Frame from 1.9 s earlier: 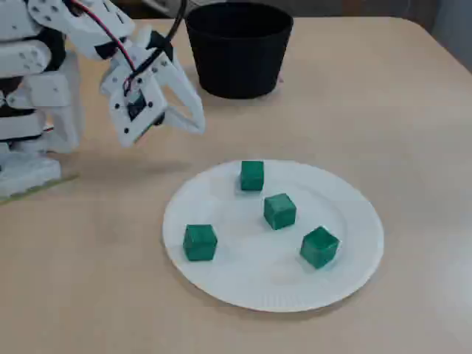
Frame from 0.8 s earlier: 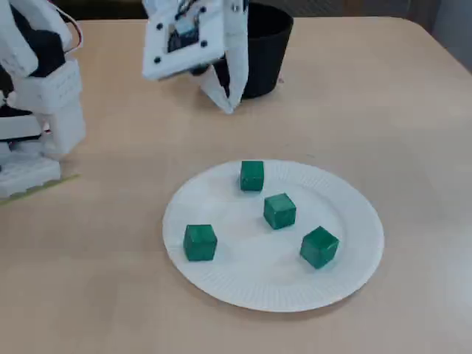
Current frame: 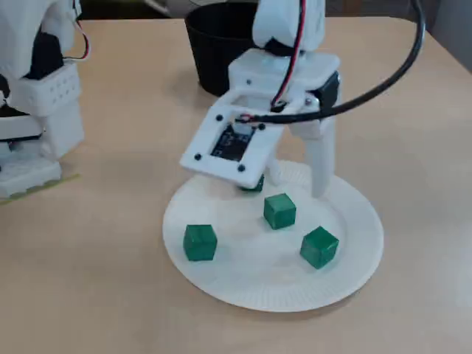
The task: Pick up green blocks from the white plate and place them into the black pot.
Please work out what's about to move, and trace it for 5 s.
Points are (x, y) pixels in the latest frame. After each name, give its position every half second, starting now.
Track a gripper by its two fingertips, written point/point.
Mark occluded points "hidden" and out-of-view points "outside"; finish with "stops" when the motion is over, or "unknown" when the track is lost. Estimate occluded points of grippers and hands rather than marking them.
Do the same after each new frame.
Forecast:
green block: (319, 247) (319, 247) (319, 247) (378, 155) hidden hidden (239, 1) hidden hidden hidden hidden
gripper: (280, 187)/(316, 196) (284, 221)/(334, 244) (288, 238)/(327, 257) (346, 228)/(366, 233) outside outside (236, 10)/outside (242, 15)/outside (259, 50)/(259, 50) (227, 154)/(227, 154) (242, 180)/(292, 174)

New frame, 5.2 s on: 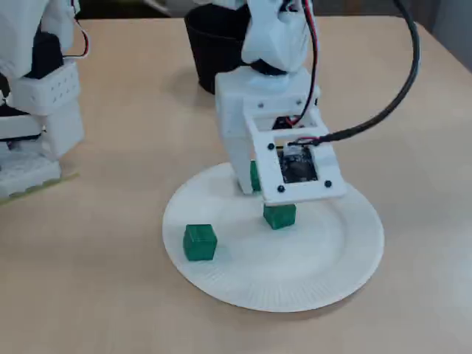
gripper: (250, 193)/(301, 188) (244, 209)/(292, 206) (269, 220)/(287, 219) outside outside (251, 1)/outside (252, 11)/(253, 10) (223, 99)/(223, 99) (176, 175)/(178, 178) (171, 190)/(194, 227) (179, 216)/(203, 249)

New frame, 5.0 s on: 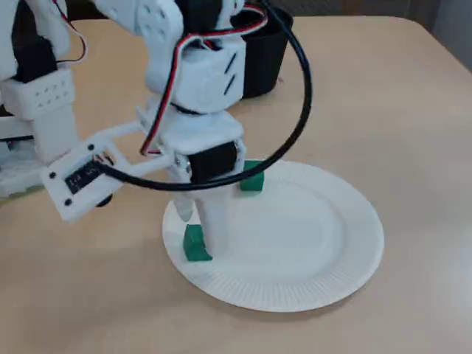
green block: (200, 243) (210, 247) hidden hidden hidden hidden hidden hidden hidden hidden hidden
gripper: (179, 216)/(203, 249) (204, 246)/(215, 258) outside outside (236, 1)/outside outside (263, 37)/(263, 37) (236, 113)/(236, 113) (218, 131)/(218, 130) (226, 144)/(266, 134) (214, 172)/(271, 169)

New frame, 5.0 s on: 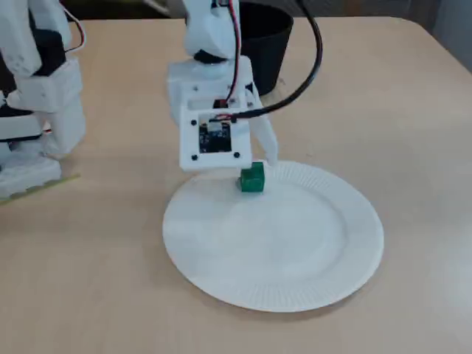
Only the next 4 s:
gripper: (214, 172)/(271, 169) (237, 189)/(258, 188) (319, 89)/(335, 79) outside (245, 5)/outside outside outside (205, 92)/(205, 92) (207, 114)/(207, 114)

